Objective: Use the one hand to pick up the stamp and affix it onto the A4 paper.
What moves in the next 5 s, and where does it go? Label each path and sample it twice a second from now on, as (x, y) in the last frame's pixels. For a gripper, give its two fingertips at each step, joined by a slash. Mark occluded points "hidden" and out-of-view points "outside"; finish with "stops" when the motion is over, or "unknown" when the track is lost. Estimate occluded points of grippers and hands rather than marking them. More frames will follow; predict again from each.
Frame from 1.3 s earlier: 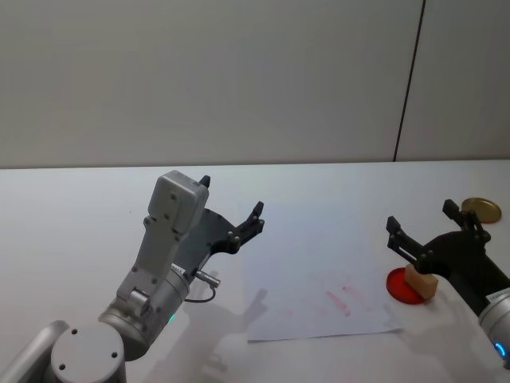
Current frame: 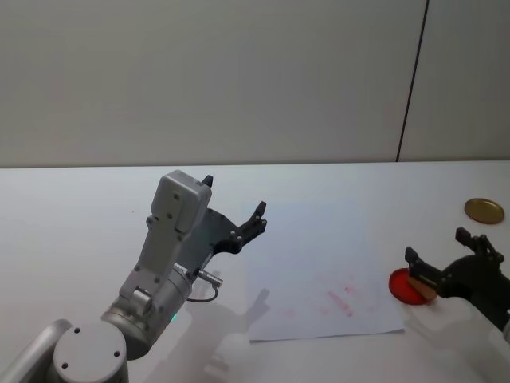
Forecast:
wooden block stamp: (423, 281) (423, 281) (423, 281) (422, 280) (415, 273) (393, 255) (354, 255) (323, 265) (308, 275) (304, 282) (312, 265)
robot's right gripper: (406, 252)/(453, 232) (405, 277)/(448, 255) (401, 289)/(440, 267) (408, 287)/(430, 275) (415, 280)/(424, 275) (390, 260)/(400, 254) (349, 260)/(358, 253) (315, 272)/(324, 265) (301, 281)/(310, 274) (298, 290)/(306, 283) (297, 296)/(306, 289)

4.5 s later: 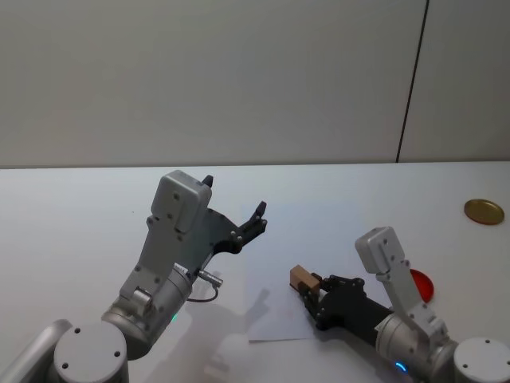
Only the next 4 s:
wooden block stamp: (304, 282) (312, 265) (320, 248) (345, 237) (383, 243) (407, 251) (417, 259) (418, 265) (419, 269)
robot's right gripper: (298, 290)/(306, 283) (297, 296)/(306, 289) (306, 270)/(315, 264) (343, 235)/(353, 229) (383, 245)/(392, 239) (403, 259)/(412, 253) (411, 265)/(420, 260) (410, 270)/(420, 264) (402, 270)/(430, 254)

